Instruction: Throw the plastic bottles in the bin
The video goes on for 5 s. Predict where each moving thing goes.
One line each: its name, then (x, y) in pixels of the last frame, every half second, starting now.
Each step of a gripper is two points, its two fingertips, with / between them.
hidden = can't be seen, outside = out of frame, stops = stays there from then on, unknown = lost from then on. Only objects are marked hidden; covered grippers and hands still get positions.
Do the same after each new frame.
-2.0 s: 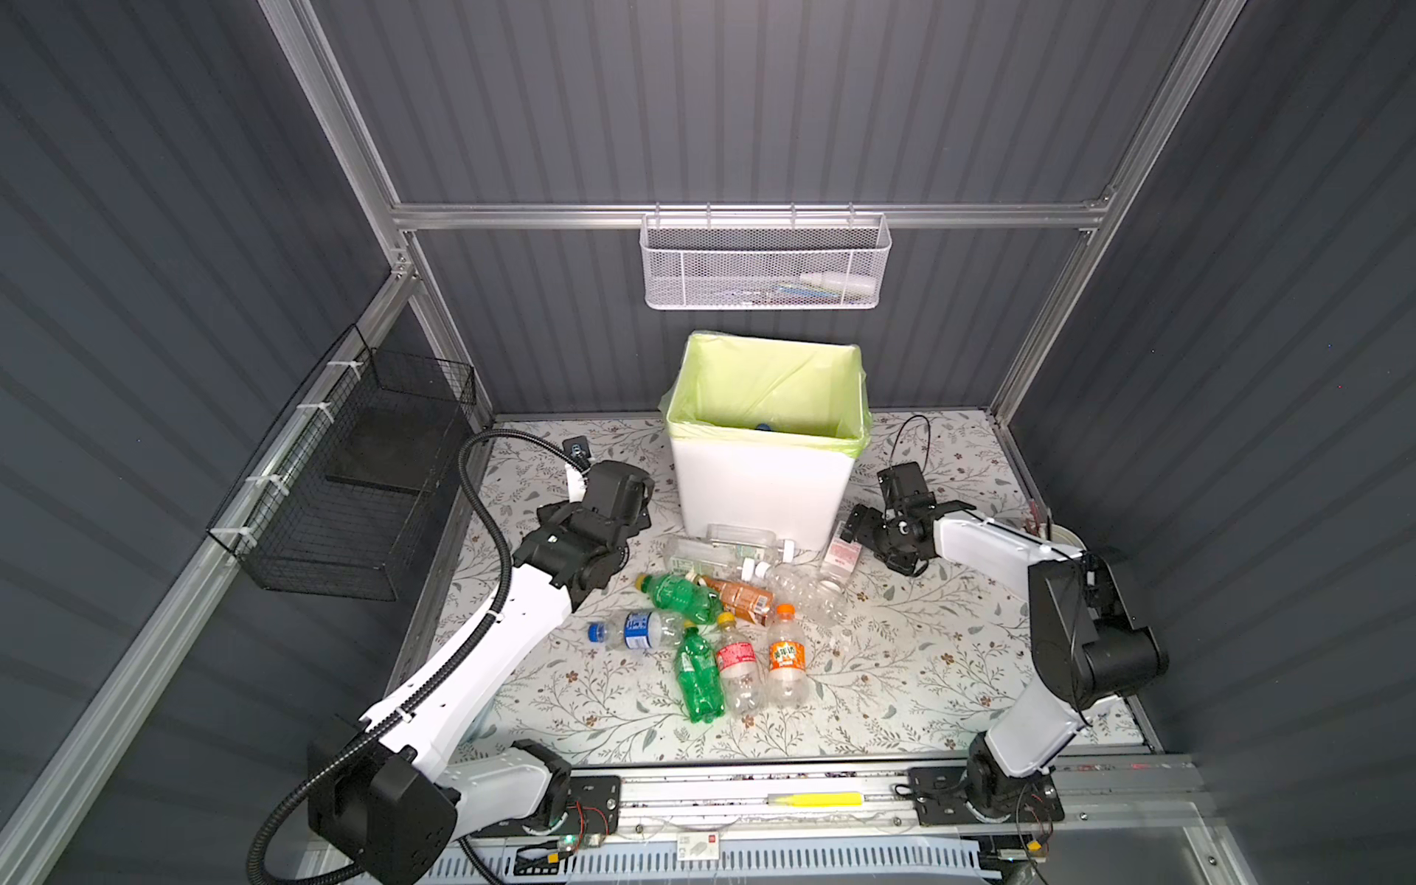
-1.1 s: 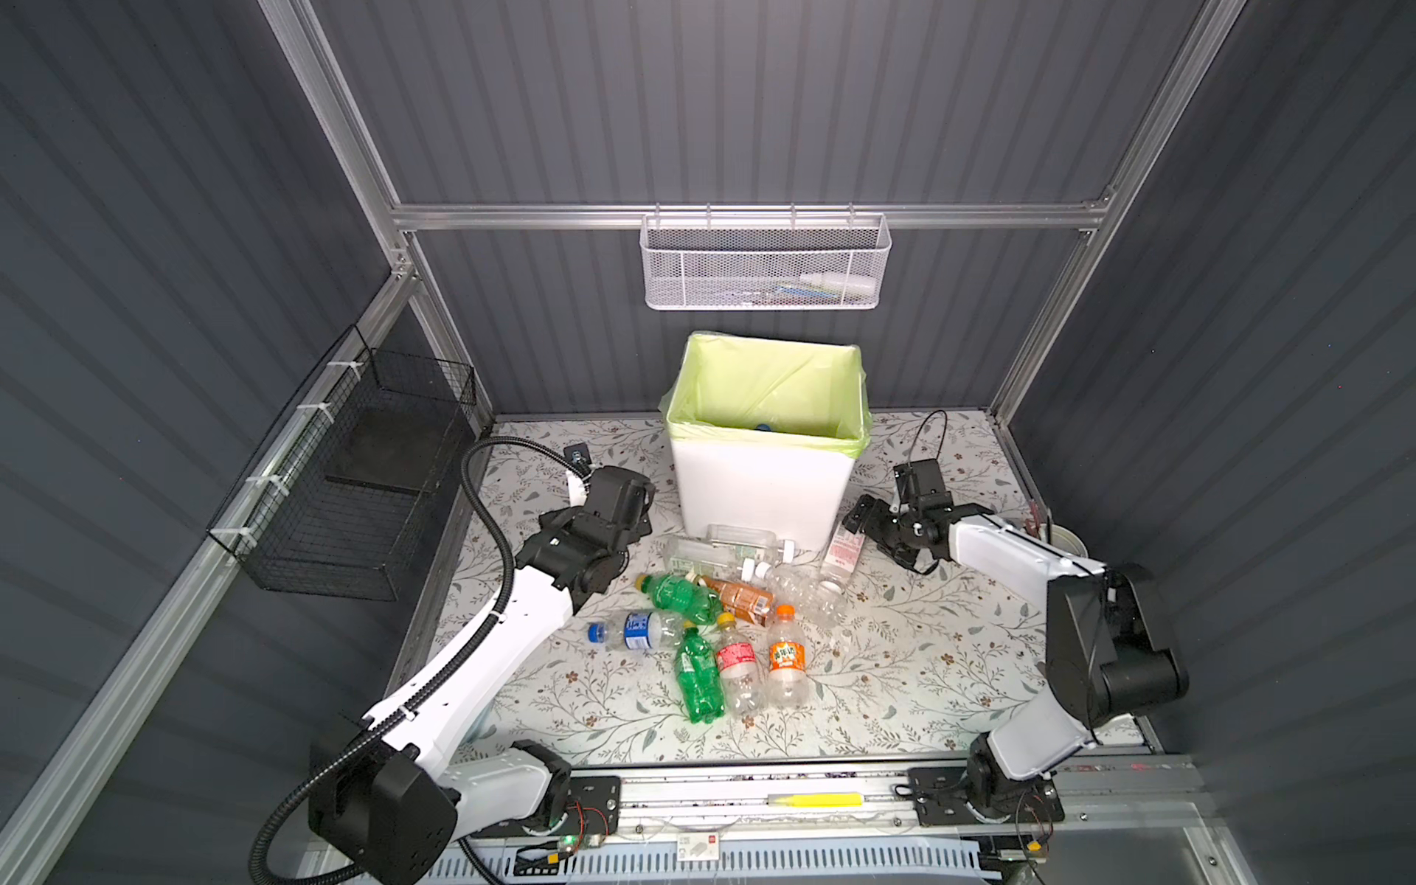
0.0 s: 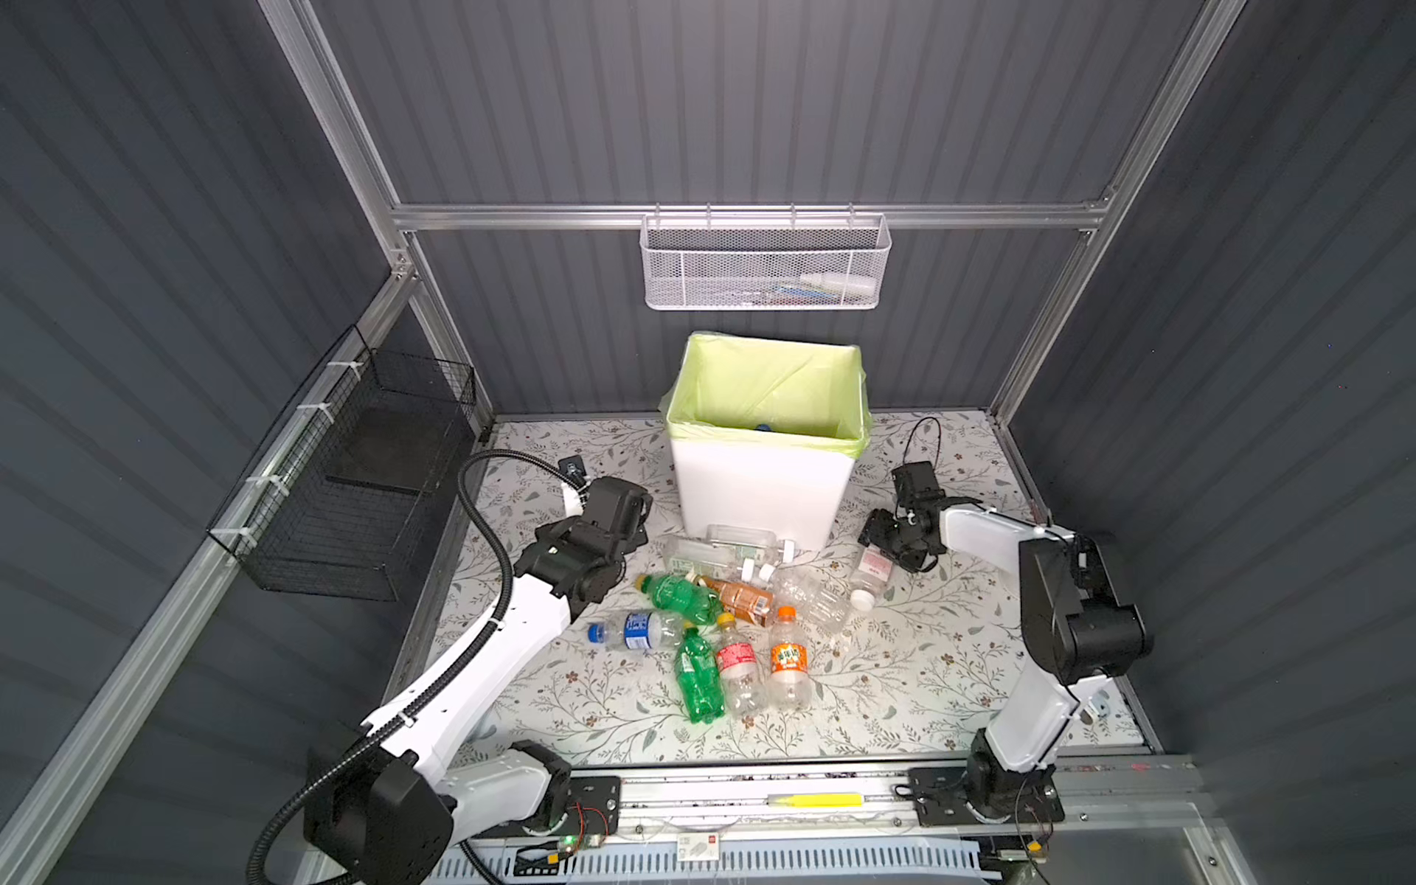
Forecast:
clear bottle with pink label: (874, 575) (935, 498) (951, 370) (821, 363) hidden hidden hidden hidden hidden hidden hidden
clear bottle with blue label: (635, 631) (635, 631) (635, 631) (635, 631) (635, 631) (635, 631) (635, 631) (635, 631) (635, 631) (633, 630) (623, 580)
robot's left gripper: (559, 531)/(620, 512) (559, 550)/(617, 529) (561, 576)/(617, 553) (573, 578)/(628, 556) (598, 574)/(657, 559) (594, 635)/(645, 599) (612, 655)/(647, 605) (623, 658)/(648, 609) (629, 654)/(646, 612) (628, 650)/(639, 616) (614, 635)/(624, 610)
robot's right gripper: (865, 536)/(895, 553) (915, 483)/(945, 500) (1026, 270)/(1059, 289) (837, 322)/(890, 329) (909, 383)/(965, 396) (901, 490)/(947, 514) stops

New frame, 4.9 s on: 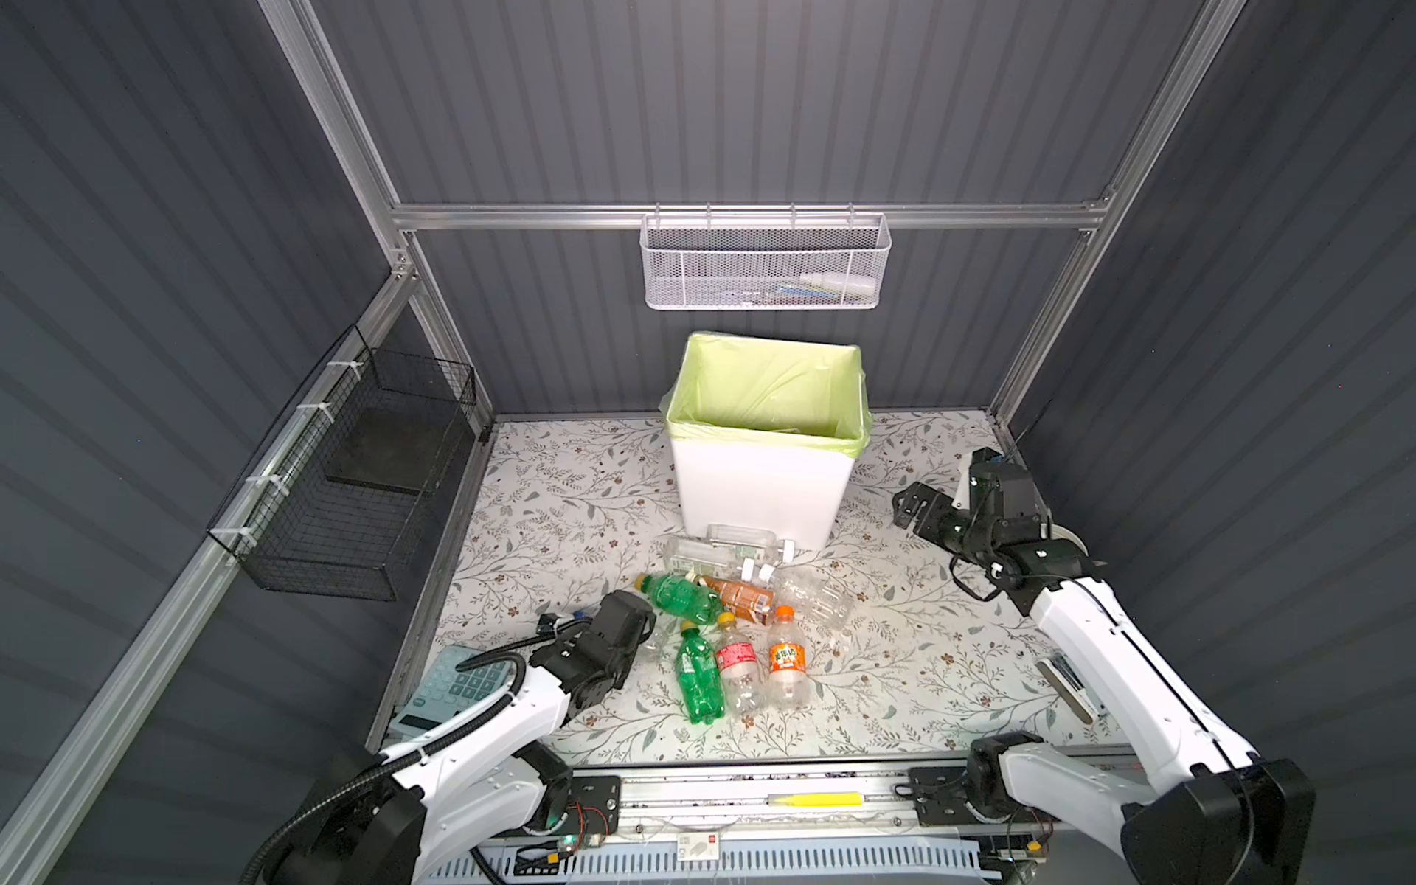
clear bottle with blue label: (624, 628) (619, 387) (704, 319) (739, 409) (735, 425) stops
robot's left gripper: (620, 645)/(629, 619) (577, 417)/(602, 399) (734, 385)/(792, 386) (646, 363)/(719, 362) (617, 531)/(682, 524) (632, 643)/(692, 634) (654, 664)/(711, 656) (651, 670)/(701, 662) (613, 674)/(667, 660) (624, 667)/(681, 647) (635, 684)/(691, 664)
robot's right gripper: (896, 497)/(944, 520) (937, 479)/(988, 505) (930, 484)/(978, 510) (929, 481)/(975, 508) (923, 488)/(967, 516) (919, 490)/(963, 518) (915, 493)/(959, 522) stops

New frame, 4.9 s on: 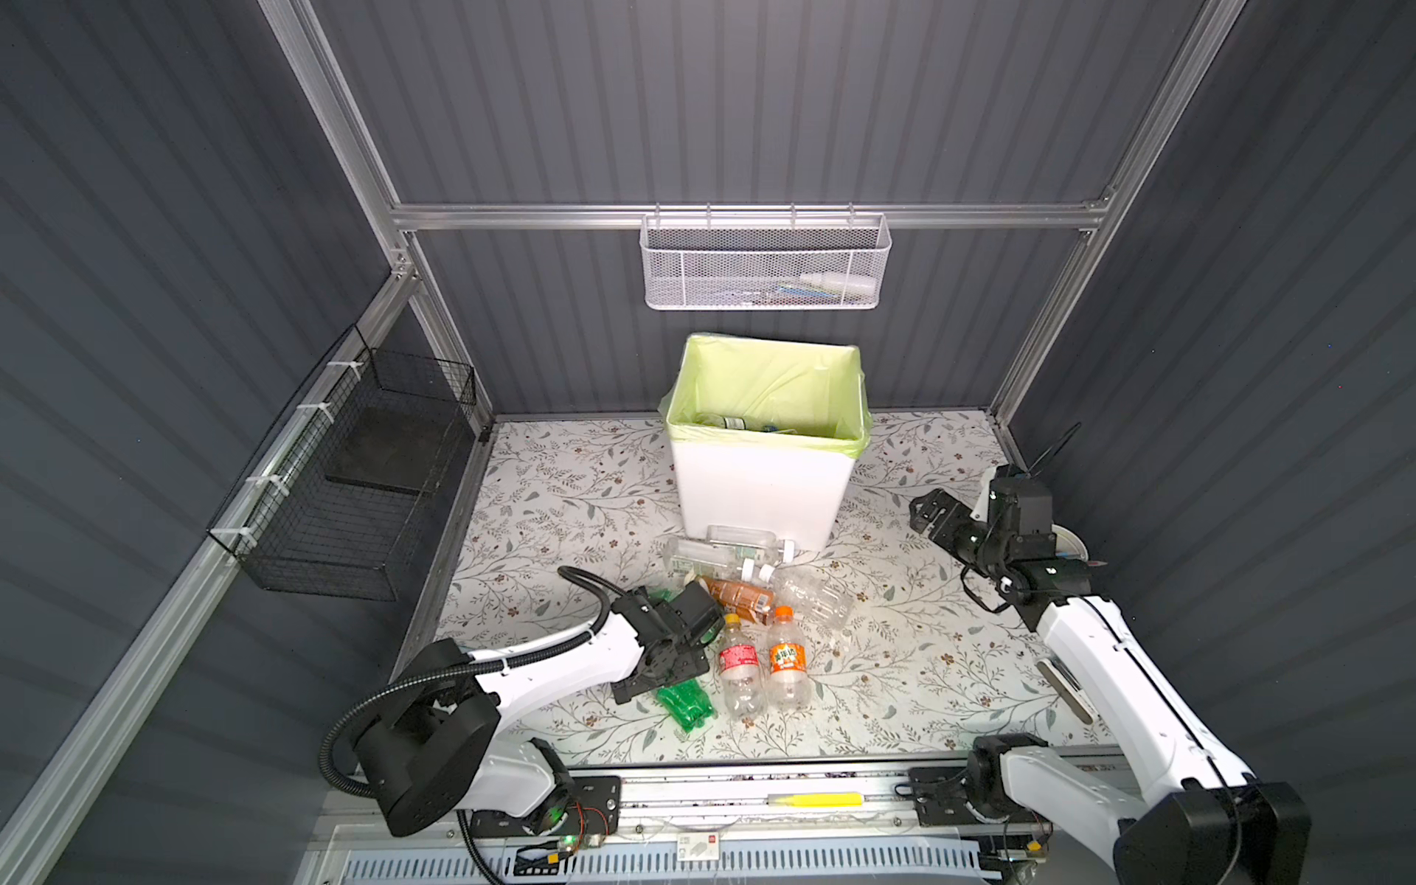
green bottle: (675, 688) (675, 688) (671, 681) (639, 504) hidden (799, 434) stops
robot's left gripper: (633, 684)/(689, 664) (644, 684)/(693, 666) (649, 669)/(684, 656) (626, 481)/(668, 472) (687, 301)/(745, 308) (700, 324)/(772, 340) (662, 362)/(734, 372) (575, 455)/(641, 448) (571, 513)/(634, 502) (566, 527)/(628, 514) (564, 533)/(626, 518)
robot's right gripper: (914, 502)/(958, 531) (914, 502)/(958, 531) (913, 504)/(957, 532) (916, 498)/(962, 526) (921, 489)/(966, 517) (922, 489)/(967, 516) (883, 508)/(931, 525) (804, 599)/(850, 611) (774, 639)/(817, 647) stops

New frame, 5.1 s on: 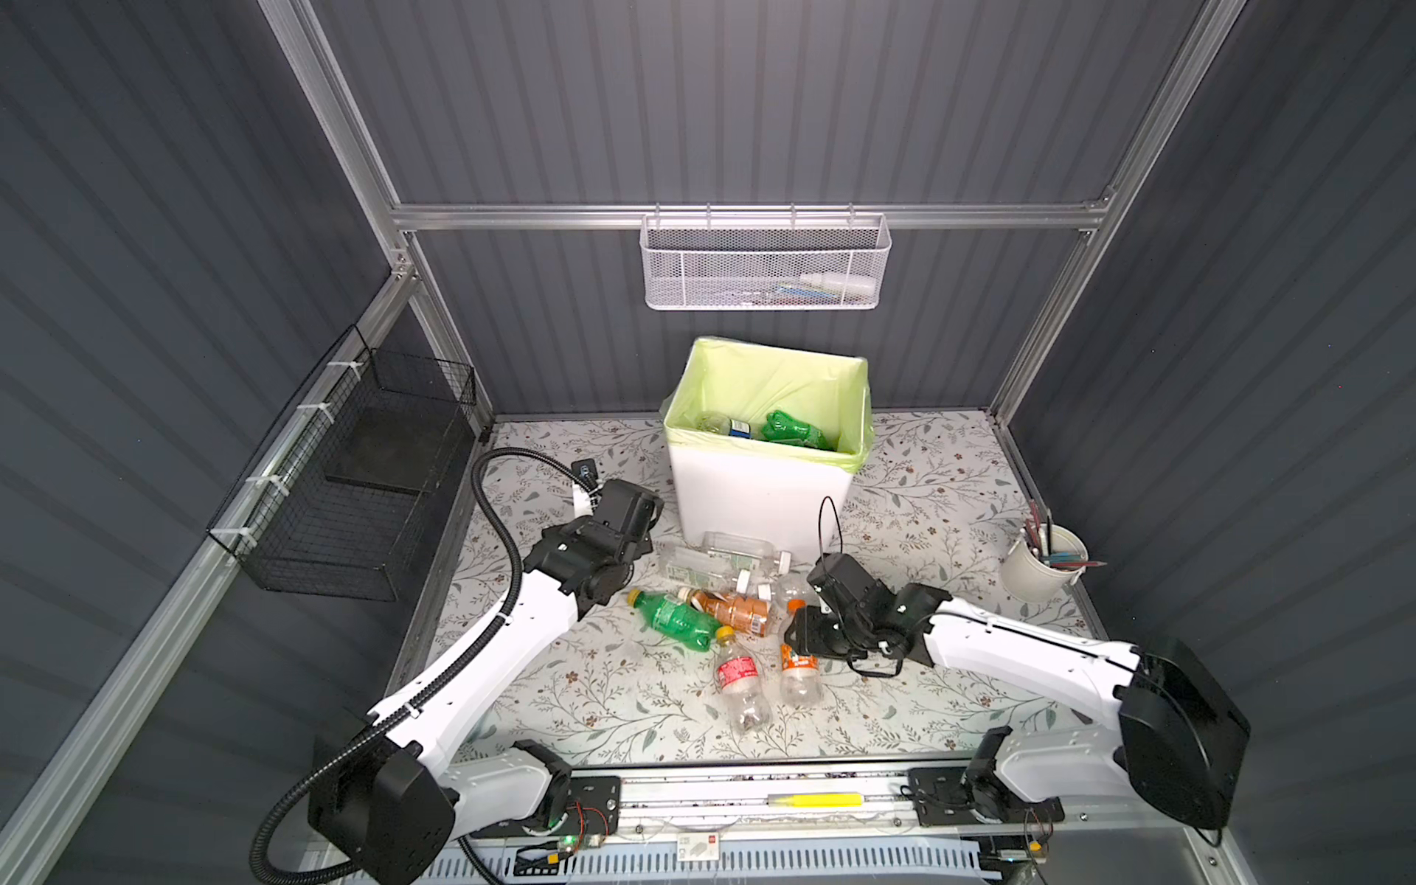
clear bottle with orange label: (799, 653) (845, 570) (943, 389) (831, 332) (761, 402) (732, 429) stops
green bottle with yellow cap: (673, 617) (673, 617) (673, 617) (673, 617) (673, 617) (673, 617) (673, 617) (666, 621) (658, 626) (638, 547) (661, 322)
robot's left gripper: (563, 535)/(624, 521) (564, 543)/(625, 528) (571, 564)/(629, 546) (574, 577)/(631, 556) (582, 585)/(636, 556) (619, 637)/(663, 598) (644, 643)/(682, 602) (655, 642)/(685, 603) (657, 642)/(678, 611) (633, 601)/(655, 577) (606, 314)/(649, 298)
robot's right gripper: (787, 635)/(811, 638) (824, 561)/(849, 562) (966, 359)/(1005, 358) (790, 357)/(843, 345) (885, 324)/(957, 318) (931, 448)/(990, 465) (934, 483)/(988, 506) (934, 487)/(988, 510) (936, 487)/(989, 512) (939, 487)/(992, 511) (965, 476)/(1019, 504)

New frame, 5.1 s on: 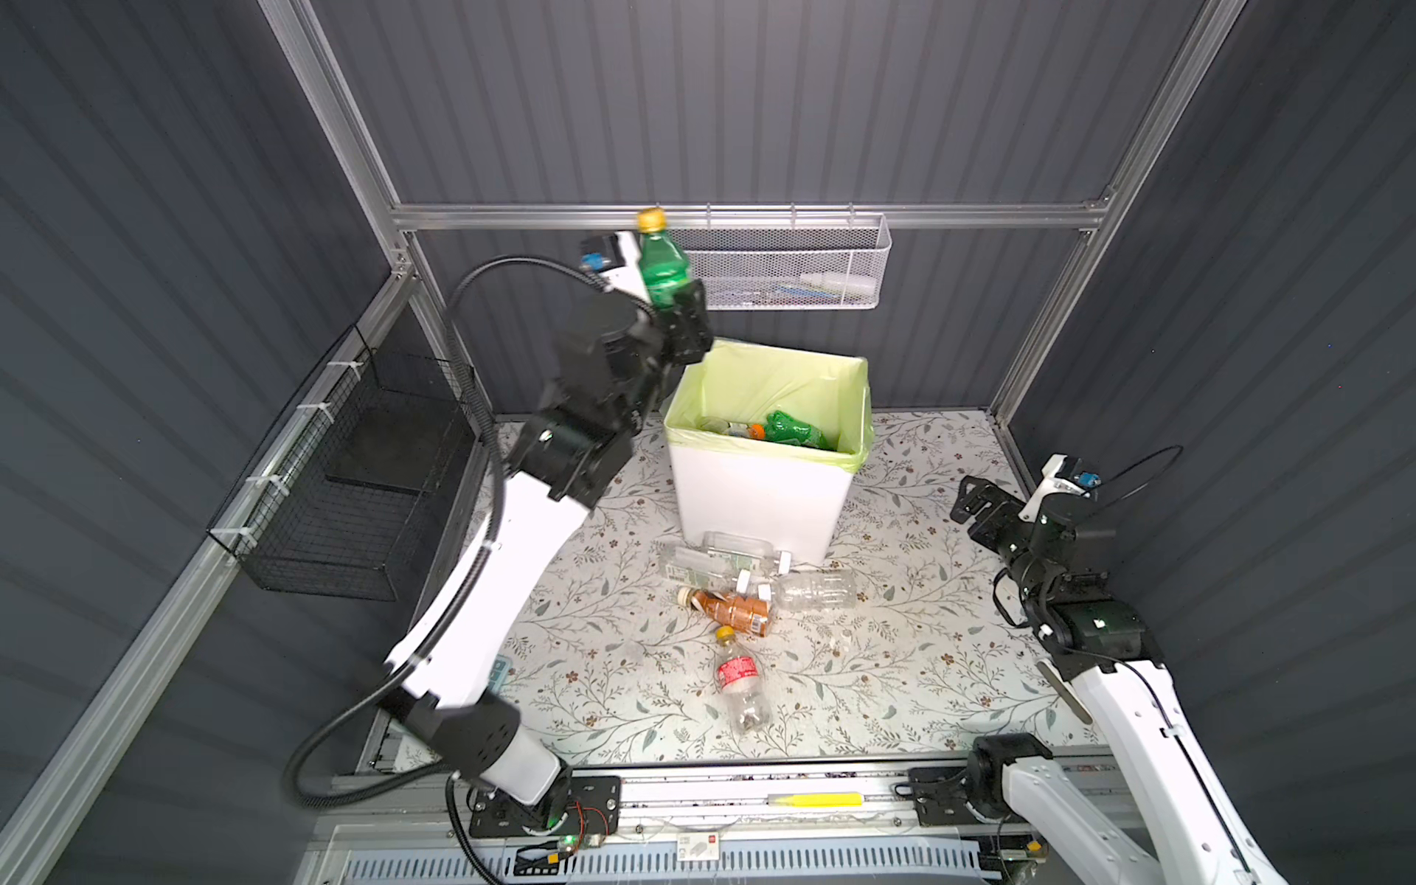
green bottle with yellow cap: (668, 270) (801, 431) stops
clear bottle with red label: (739, 677) (739, 677) (739, 677) (739, 677) (739, 677) (739, 677) (737, 643) (751, 538) (822, 374) (769, 419) (737, 429)
robot's left gripper: (659, 302)/(707, 290) (695, 343)/(766, 351) (627, 391)/(698, 393) (587, 410)/(658, 407) (575, 421)/(647, 415) (565, 424)/(637, 416) (559, 436)/(630, 428) (552, 470)/(617, 458) (572, 498)/(634, 489) (601, 558)/(659, 539) (643, 614)/(693, 583)
robot's right gripper: (965, 479)/(1018, 508) (962, 480)/(1014, 509) (872, 504)/(915, 527) (739, 609)/(790, 608) (717, 667)/(765, 654) (713, 682)/(752, 668) (719, 666)/(744, 655) (722, 524)/(747, 499) (820, 344)/(857, 325) (811, 356)/(874, 338) (889, 425)/(954, 422)

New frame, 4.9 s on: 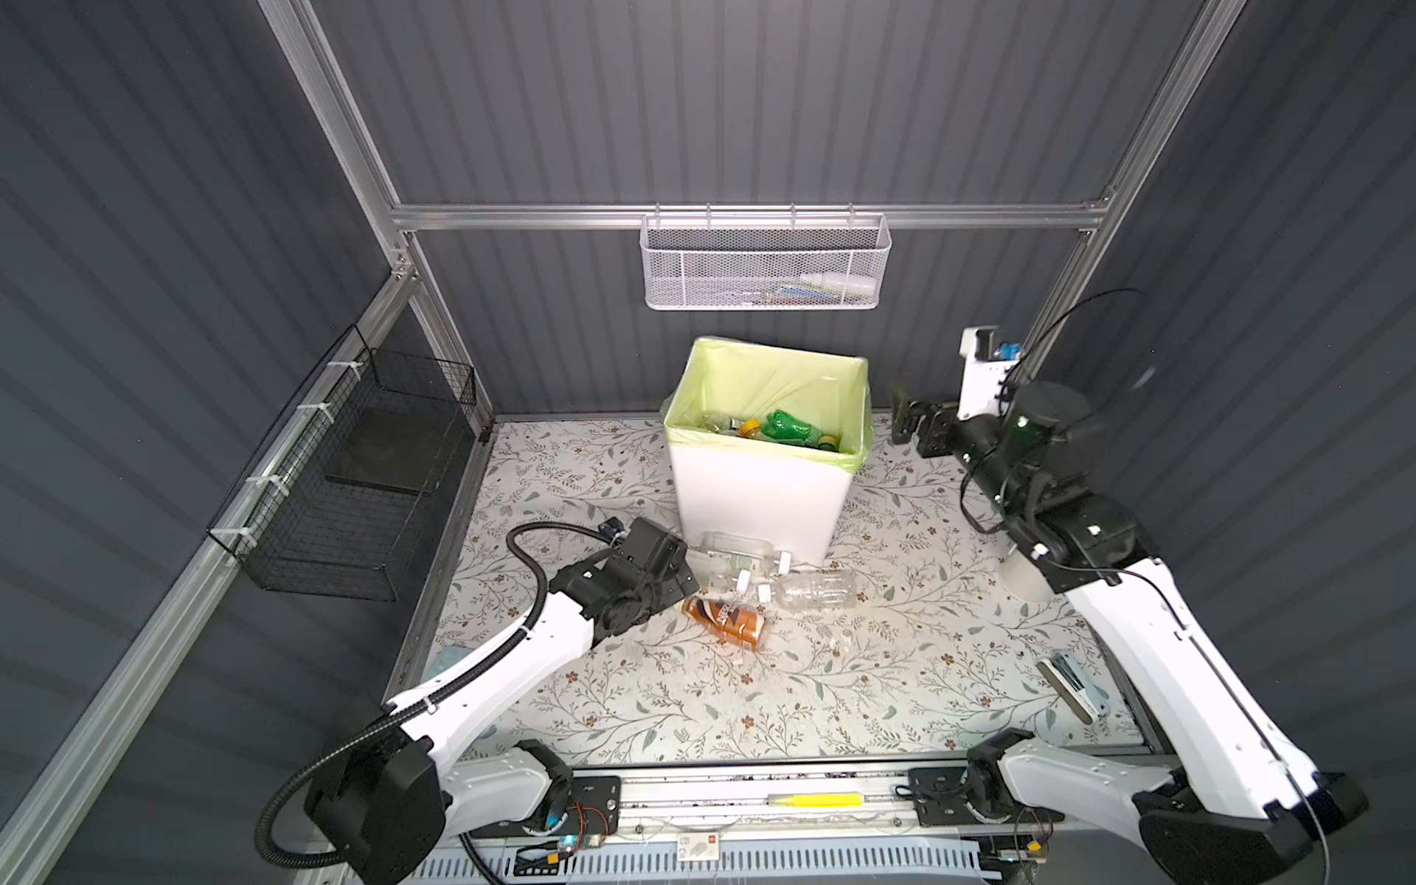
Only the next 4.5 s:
brown bottle: (723, 622) (723, 622) (720, 634) (719, 637) (712, 635) (710, 619) (688, 518) (730, 337) (781, 418) (774, 418)
robot's left gripper: (635, 605)/(686, 575) (680, 629)/(724, 594) (691, 646)/(728, 609) (702, 639)/(724, 615) (697, 633)/(713, 614) (690, 613)/(706, 596) (662, 498)/(682, 484) (689, 291)/(726, 285) (686, 354)/(758, 362) (629, 432)/(698, 435)
robot's right gripper: (887, 387)/(956, 378) (940, 471)/(1002, 484) (946, 492)/(1006, 507) (951, 494)/(1011, 510) (949, 494)/(1009, 510) (949, 494)/(1009, 510) (950, 494)/(1009, 510) (951, 487)/(1010, 505) (950, 488)/(1000, 515) (868, 564)/(892, 608)

